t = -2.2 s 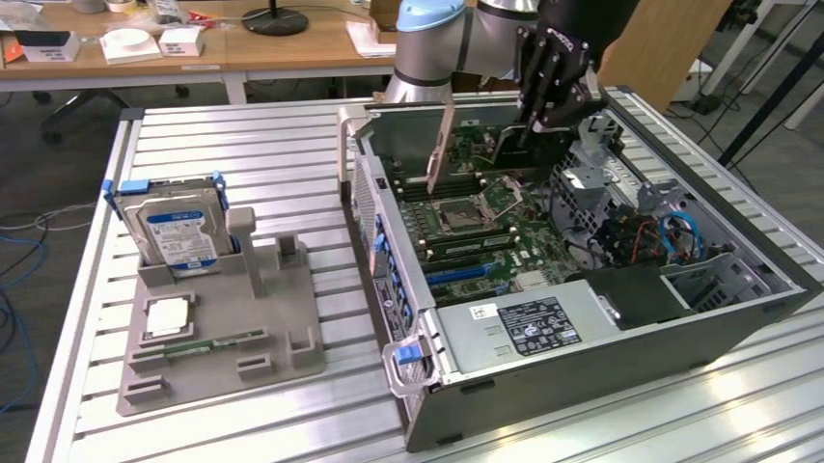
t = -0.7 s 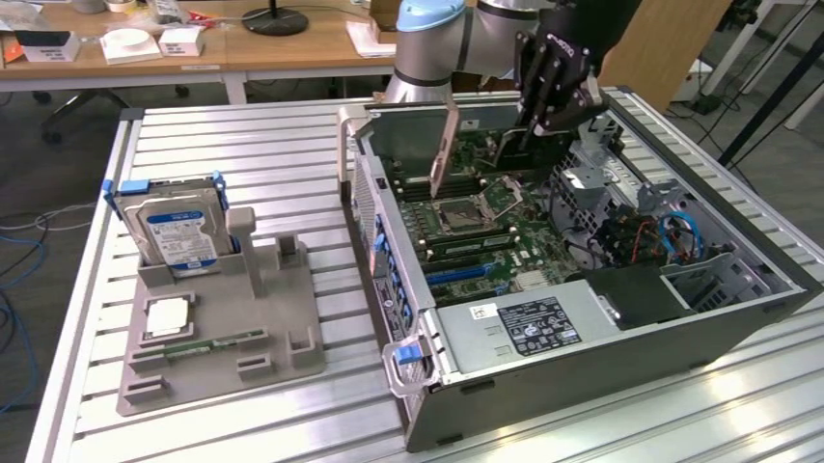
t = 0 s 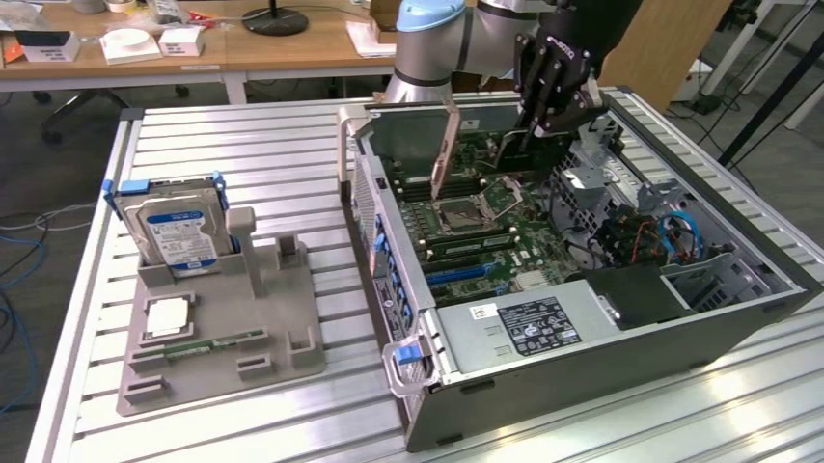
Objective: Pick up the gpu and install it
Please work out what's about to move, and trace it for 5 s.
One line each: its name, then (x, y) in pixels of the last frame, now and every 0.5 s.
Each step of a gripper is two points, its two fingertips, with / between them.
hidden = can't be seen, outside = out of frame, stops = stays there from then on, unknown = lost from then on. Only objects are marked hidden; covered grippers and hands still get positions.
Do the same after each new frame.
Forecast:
green graphics card with black heatsink: (500, 152) (500, 153) (499, 155) (499, 158) (498, 160) (498, 162) (498, 165) (497, 167) stops
gripper: (520, 140)/(527, 150) (520, 141)/(527, 151) (520, 142)/(527, 152) (520, 145)/(527, 154) (519, 148)/(526, 157) (518, 150)/(525, 160) (518, 152)/(525, 162) (517, 154)/(525, 164) stops

